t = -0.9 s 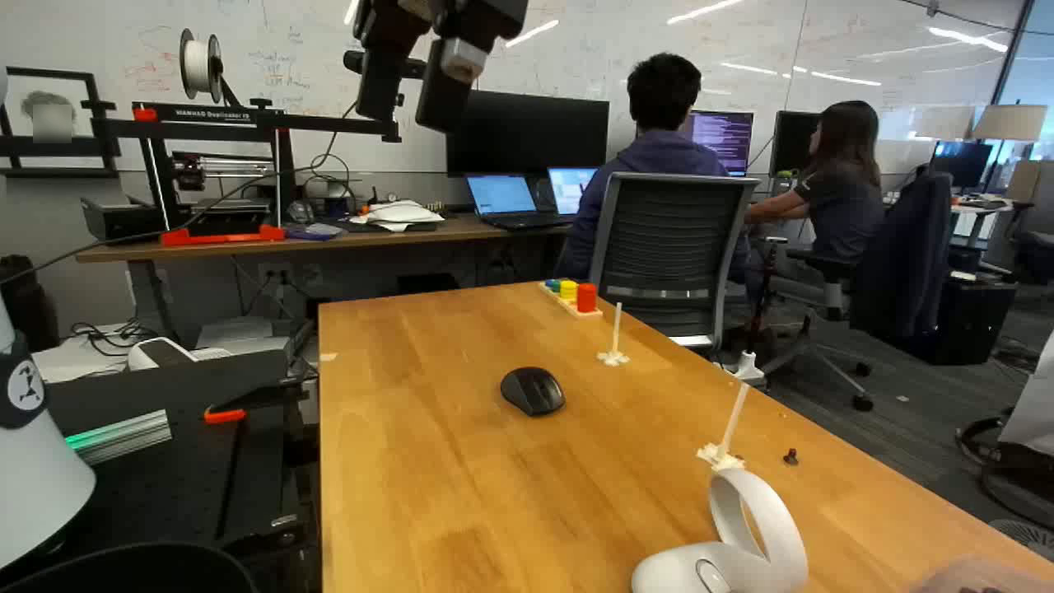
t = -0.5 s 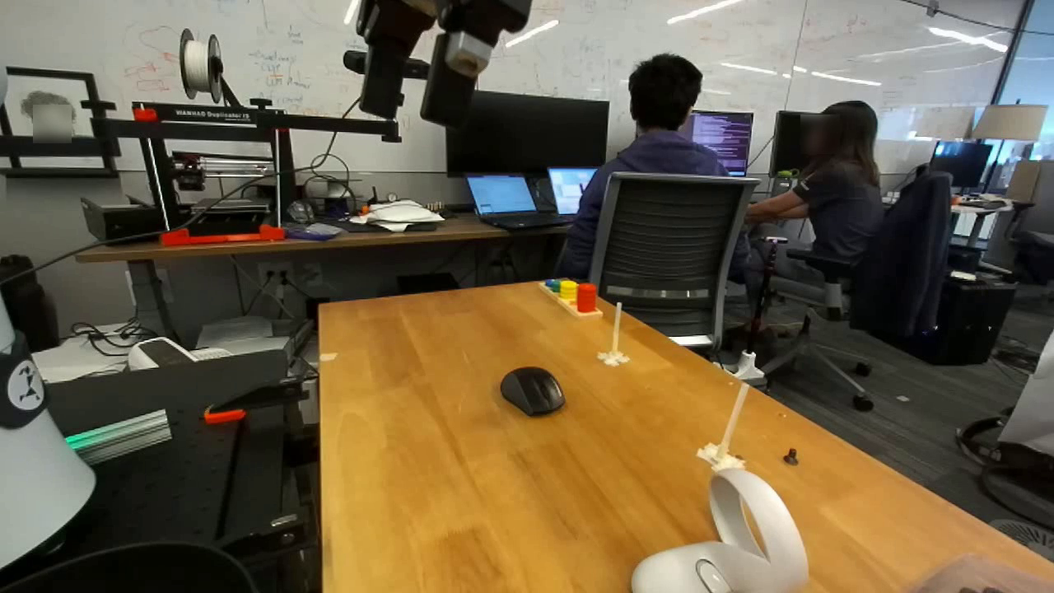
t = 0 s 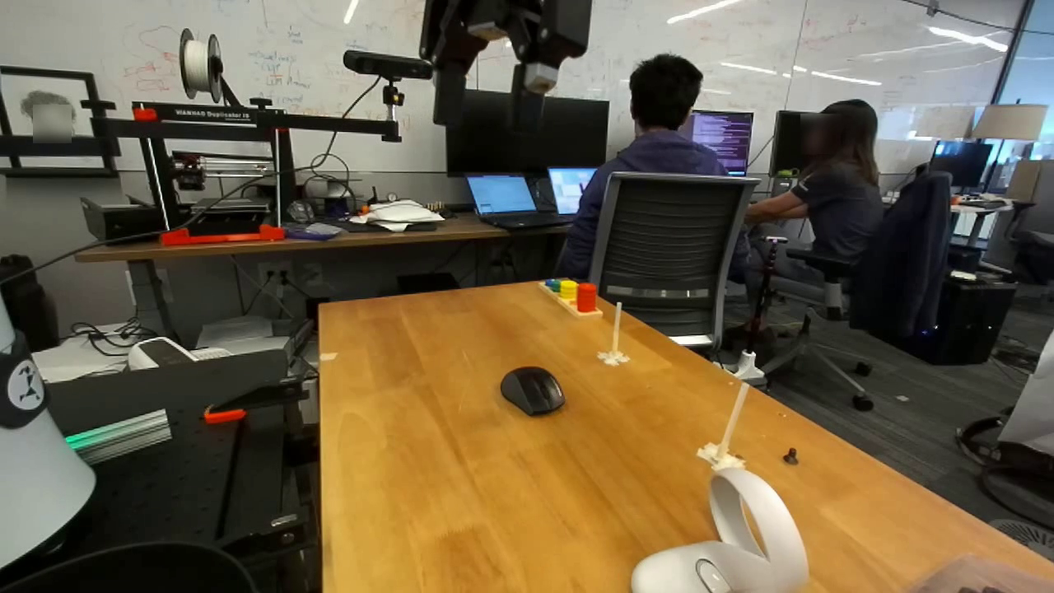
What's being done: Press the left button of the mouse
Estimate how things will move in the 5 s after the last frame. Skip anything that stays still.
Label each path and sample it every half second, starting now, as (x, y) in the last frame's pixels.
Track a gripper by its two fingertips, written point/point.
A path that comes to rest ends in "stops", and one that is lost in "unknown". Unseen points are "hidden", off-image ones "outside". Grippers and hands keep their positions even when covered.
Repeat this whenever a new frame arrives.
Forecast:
gripper: (521, 135)/(449, 129) (556, 169)/(506, 165) (566, 234)/(553, 232) (573, 284)/(571, 284) (574, 331)/(571, 330) (567, 358)/(564, 357) (565, 376)/(562, 375) (561, 393)/(559, 392) (560, 396)/(557, 395) (575, 366)/(572, 364) (570, 293)/(567, 291)

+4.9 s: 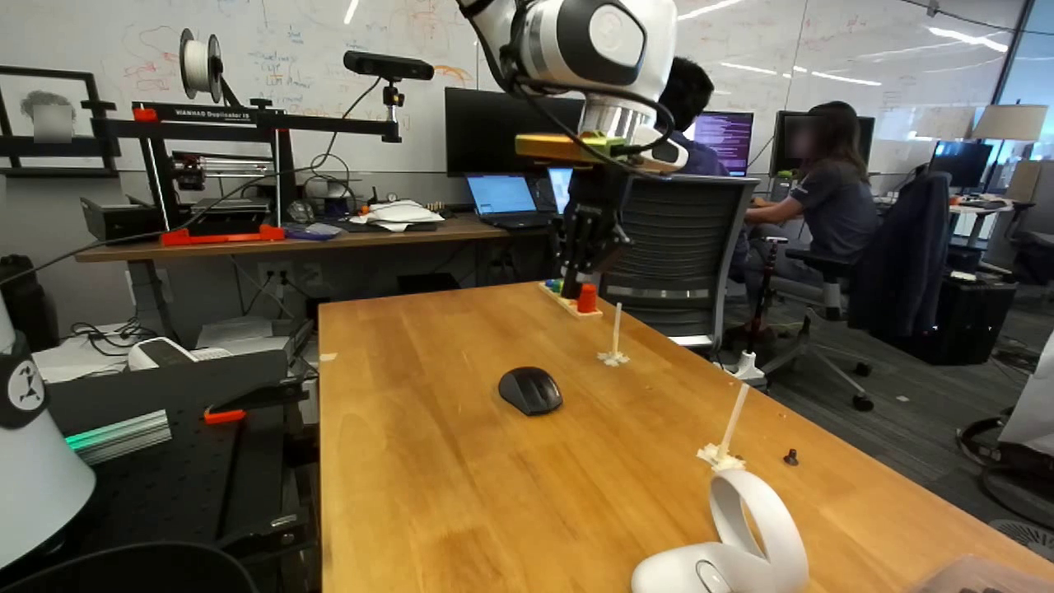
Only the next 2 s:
gripper: (573, 303)/(570, 302) (562, 245)/(548, 239) (582, 206)/(534, 191) (580, 181)/(523, 165) (578, 179)/(521, 163)

